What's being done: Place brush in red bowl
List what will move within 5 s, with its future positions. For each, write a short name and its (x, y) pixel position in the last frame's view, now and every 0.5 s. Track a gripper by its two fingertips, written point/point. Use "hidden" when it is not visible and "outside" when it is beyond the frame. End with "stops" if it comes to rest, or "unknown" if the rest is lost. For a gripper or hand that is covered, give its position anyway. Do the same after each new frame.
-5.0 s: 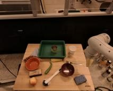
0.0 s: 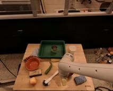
white dish brush: (51, 79) (51, 79) (51, 79) (51, 79) (51, 79) (51, 79) (51, 78) (50, 77) (49, 76) (48, 75) (47, 74)
dark purple bowl: (68, 70) (68, 70) (68, 70) (68, 70) (68, 70) (68, 70) (68, 70) (69, 70) (69, 71) (70, 71) (71, 72)
robot's right gripper: (64, 85)/(59, 71) (63, 86)/(58, 72) (59, 86)/(54, 72) (59, 86)/(54, 72) (58, 85)/(54, 72) (57, 83)/(53, 72) (56, 79)/(54, 74) (56, 77)/(56, 76) (54, 76)/(54, 75) (52, 75)/(52, 74) (51, 73)/(51, 72)

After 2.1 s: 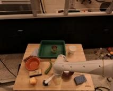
white dish brush: (51, 79) (51, 78) (51, 78) (50, 77) (49, 76) (48, 75) (47, 74) (46, 73) (45, 73) (43, 72) (42, 72)
dark purple bowl: (68, 70) (68, 70) (68, 70) (69, 71) (70, 71) (70, 71) stops
robot's right gripper: (58, 85)/(54, 72) (57, 83)/(53, 73) (56, 78)/(55, 75) (56, 76)/(56, 76) (53, 75)/(53, 75) (52, 75)/(51, 74) (51, 73)/(50, 72) (49, 72)/(49, 71) (47, 71)/(46, 70) (46, 70)/(45, 69) (45, 68)/(44, 68)

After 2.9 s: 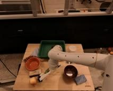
white dish brush: (47, 74) (46, 74) (45, 73) (44, 72) (42, 72) (41, 71) (40, 71) (39, 70) (37, 70) (36, 69) (35, 69)
robot's right gripper: (51, 73)/(51, 72) (50, 72)/(49, 72) (47, 71)/(47, 71) (46, 70)/(45, 69) (45, 69)/(45, 68) (44, 68)/(43, 67) (43, 67)/(42, 67) (42, 67)/(42, 66) (41, 67)/(41, 67) (40, 68)/(39, 67) (39, 68)/(39, 68)

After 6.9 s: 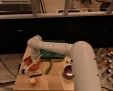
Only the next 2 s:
white dish brush: (31, 66) (30, 64) (28, 62) (30, 61) (32, 62)
robot's right gripper: (34, 65)/(34, 64) (34, 63)/(33, 63) (32, 62)/(31, 61) (35, 62)/(30, 58) (38, 63)/(29, 56)

